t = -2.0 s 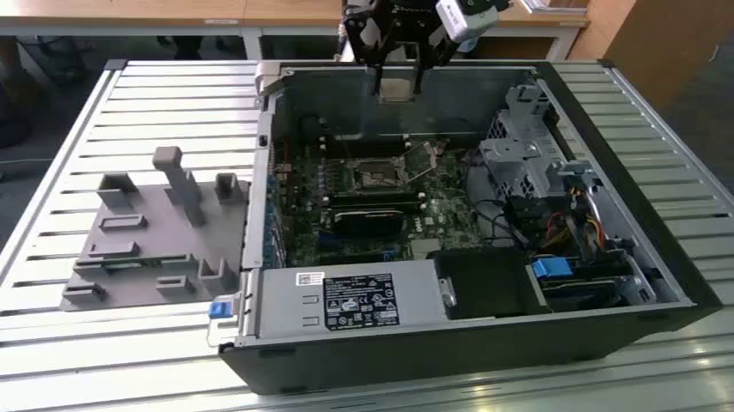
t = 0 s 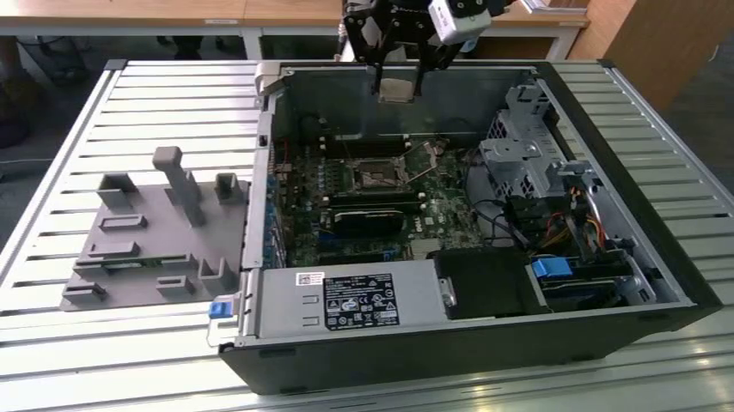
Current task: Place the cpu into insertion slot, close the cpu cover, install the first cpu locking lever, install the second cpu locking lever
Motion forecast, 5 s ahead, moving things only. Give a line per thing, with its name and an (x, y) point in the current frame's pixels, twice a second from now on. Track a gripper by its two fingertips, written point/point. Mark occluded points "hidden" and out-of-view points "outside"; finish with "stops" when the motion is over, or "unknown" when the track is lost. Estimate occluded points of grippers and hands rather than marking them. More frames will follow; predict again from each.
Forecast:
gripper: (415, 113)/(381, 111) (416, 114)/(383, 110) (417, 115)/(384, 110) (418, 117)/(385, 109) (419, 118)/(387, 109) (419, 120)/(388, 109) (420, 122)/(390, 109) (420, 123)/(392, 109) stops

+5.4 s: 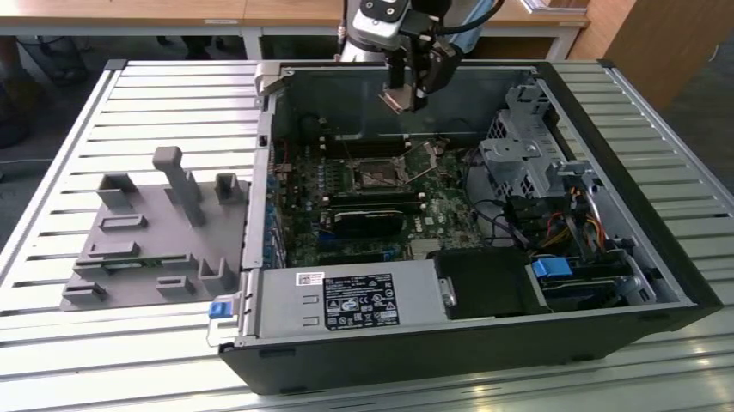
silver CPU chip: (400, 100) (400, 100) (401, 100) (402, 101) (402, 103) (403, 104) (403, 105) (402, 107) (400, 110) (399, 113) (397, 117)
gripper: (419, 130)/(399, 110) (419, 131)/(401, 111) (418, 133)/(403, 111) (418, 134)/(405, 112) (417, 136)/(407, 113) (416, 137)/(408, 114) (415, 138)/(409, 115) (414, 141)/(408, 118) (413, 144)/(407, 121) (411, 146)/(405, 123) (408, 149)/(402, 126)

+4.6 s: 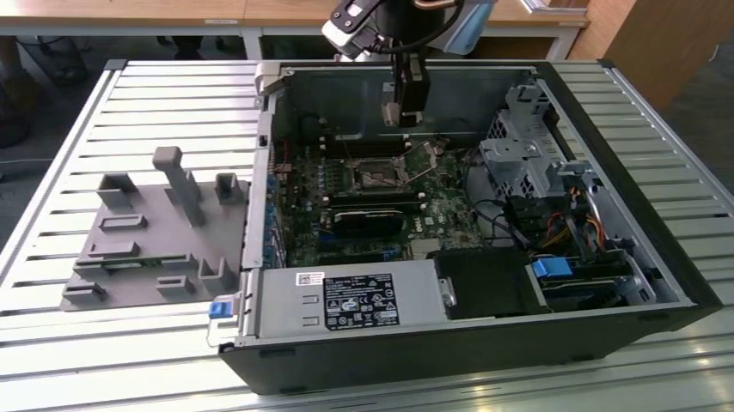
silver CPU chip: (399, 113) (396, 117) (395, 121) (394, 125) (393, 129) (392, 133) (390, 134) (388, 137) (386, 140) (385, 143) (383, 146)
gripper: (410, 146)/(404, 124) (407, 149)/(402, 127) (405, 153)/(400, 130) (404, 157)/(399, 134) (404, 161)/(398, 139) (403, 164)/(397, 142) (401, 165)/(395, 143) (397, 168)/(392, 146) (396, 172)/(391, 150) (394, 175)/(389, 153) (391, 179)/(387, 157)

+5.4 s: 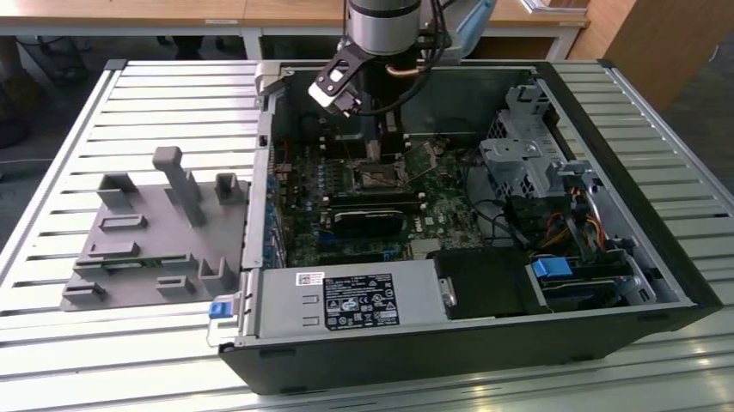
silver CPU chip: (382, 149) (381, 152) (381, 155) (381, 157) (380, 159) (380, 162) (380, 164) (379, 167) stops
gripper: (391, 181)/(386, 159) (391, 184)/(386, 162) (390, 186)/(386, 164) (390, 188)/(386, 166) (390, 190)/(385, 169) (388, 192)/(384, 171) (388, 194)/(383, 173) (387, 196)/(383, 175) stops

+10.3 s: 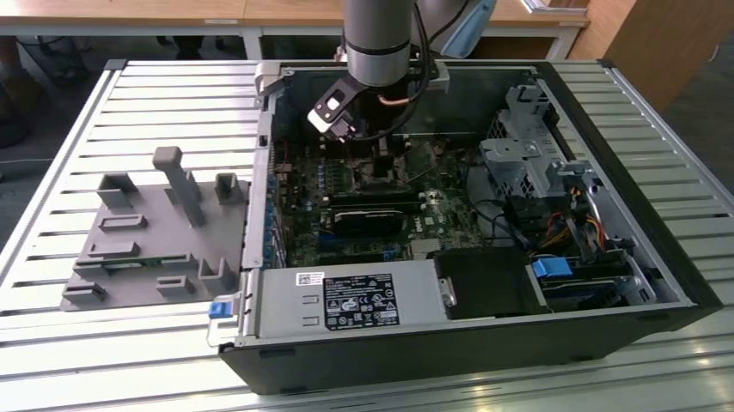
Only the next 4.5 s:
gripper: (385, 196)/(381, 176) (384, 189)/(383, 181) (384, 184)/(383, 183) (384, 183)/(383, 182) (383, 182)/(383, 182) (383, 181)/(383, 181) (383, 180)/(383, 179) (384, 177)/(383, 177) stops

